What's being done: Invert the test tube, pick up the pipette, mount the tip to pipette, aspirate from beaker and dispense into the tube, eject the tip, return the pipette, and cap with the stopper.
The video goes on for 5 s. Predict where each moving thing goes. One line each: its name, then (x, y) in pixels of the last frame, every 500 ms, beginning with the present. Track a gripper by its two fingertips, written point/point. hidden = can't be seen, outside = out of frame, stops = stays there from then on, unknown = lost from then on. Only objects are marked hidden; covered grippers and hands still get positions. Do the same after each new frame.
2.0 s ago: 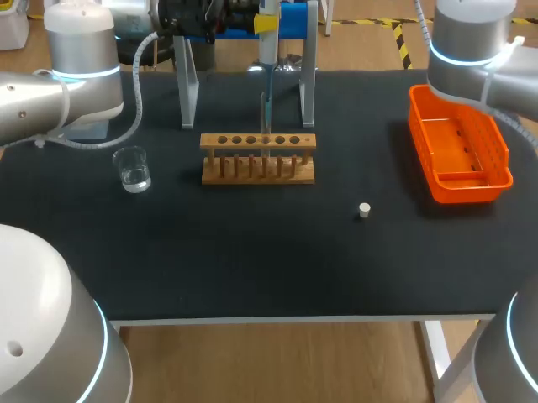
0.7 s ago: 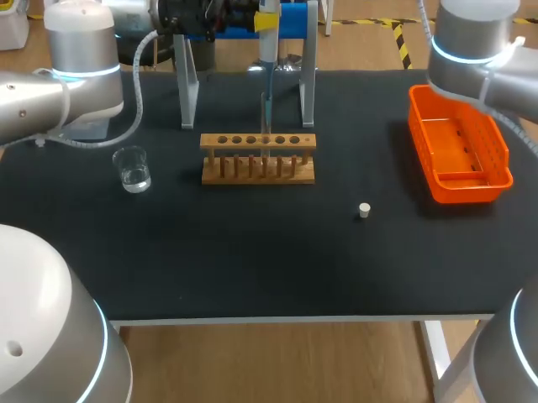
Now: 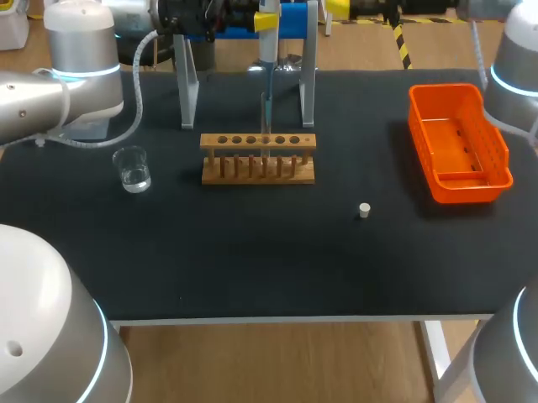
robot's left gripper: (281, 11)/(279, 18) (281, 11)/(279, 18) (281, 11)/(279, 18) (281, 11)/(279, 18) (281, 11)/(279, 18) (281, 11)/(279, 18) (281, 11)/(279, 18) (281, 11)/(279, 18) (281, 9)/(279, 16) (283, 5)/(281, 12) outside/(282, 8)
robot's right gripper: (322, 5)/outside (321, 84)/(321, 48) (294, 118)/(296, 86) (272, 128)/(275, 96) (256, 129)/(261, 99) (249, 135)/(255, 104) (246, 136)/(252, 106) stops

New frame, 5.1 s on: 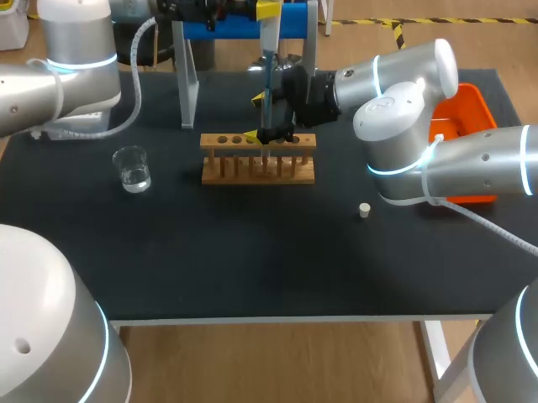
white and blue pipette: (271, 23) (273, 17) (275, 12) (265, 10) (246, 11) (228, 12) (217, 51) (225, 78) (235, 84) (252, 93) (258, 97)
translucent blue pipette tip: (267, 102) (268, 97) (269, 92) (258, 91) (239, 92) (221, 93) (215, 132) (228, 156) (238, 160) (255, 166) (260, 169)
robot's left gripper: outside/(282, 7) outside/(285, 1) outside outside outside outside (224, 30)/(224, 39) (235, 50)/(238, 60) (240, 58)/(243, 67) (265, 70)/(266, 80) (268, 72)/(269, 81)

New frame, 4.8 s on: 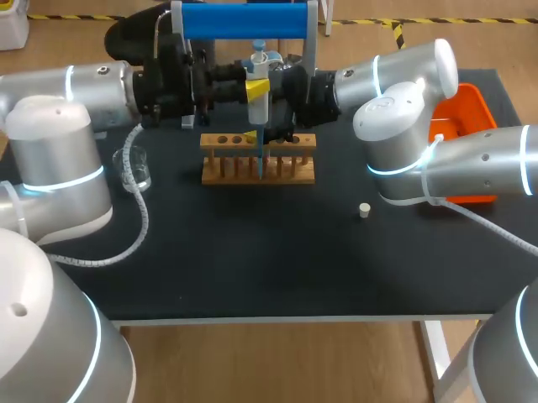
robot's right gripper: (244, 137)/(251, 107) (250, 134)/(257, 103) (279, 138)/(287, 108) (302, 133)/(305, 100) (316, 133)/(315, 98) (286, 131)/(286, 94) (265, 124)/(263, 92) (252, 114)/(251, 89) (246, 113)/(244, 91) (242, 112)/(241, 95) (241, 113)/(239, 98)

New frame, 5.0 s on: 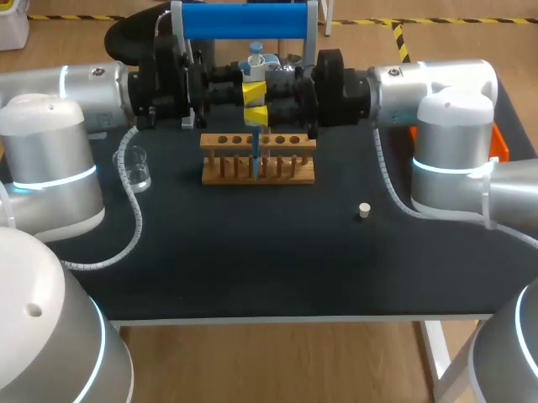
white and blue pipette: (255, 97) (255, 97) (256, 99) (282, 94) (327, 84) (345, 81) (373, 71) (432, 53) (500, 34) (507, 40) (510, 39)
translucent blue pipette tip: (256, 170) (256, 170) (256, 172) (278, 167) (318, 159) (334, 155) (356, 147) (407, 129) (466, 110) (474, 113) (477, 111)
robot's left gripper: (265, 74)/(266, 84) (265, 74)/(267, 84) (264, 67)/(267, 91) (263, 61)/(268, 98) stops
robot's right gripper: (241, 113)/(239, 98) (241, 110)/(240, 100) (242, 112)/(240, 102) (269, 107)/(266, 98) (325, 95)/(320, 87) (335, 93)/(329, 85) (355, 88)/(349, 79) (432, 58)/(424, 50) (493, 46)/(486, 38) (501, 51)/(494, 42) (502, 52)/(496, 43)

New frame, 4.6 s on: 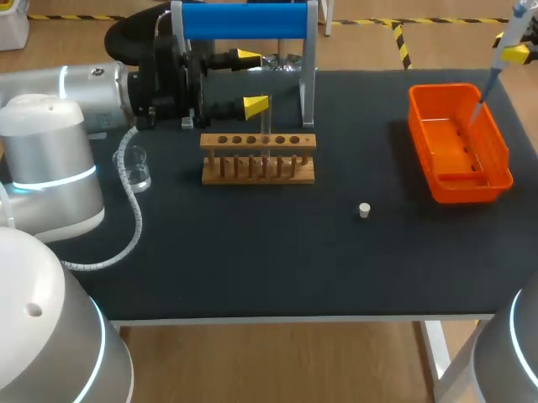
robot's left gripper: (263, 61)/(268, 98) (263, 61)/(268, 98) (263, 61)/(268, 98) (263, 61)/(268, 98) (263, 61)/(268, 98) (263, 60)/(269, 98) (313, 33)/(320, 66) outside/(385, 31) (408, 2)/(412, 17) (417, 6)/(417, 6) outside

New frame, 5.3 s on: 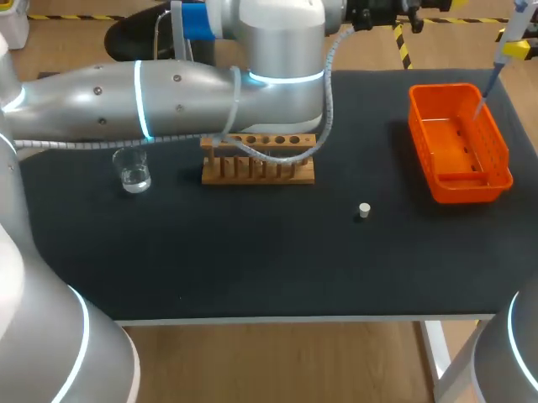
translucent blue pipette tip: (478, 108) (478, 108) (478, 108) (478, 108) (478, 108) (478, 108) (478, 109) (477, 109) (477, 110) (477, 111) (469, 116)
robot's left gripper: outside outside outside outside outside outside outside outside outside (528, 2)/(528, 2) (526, 3)/(526, 3)

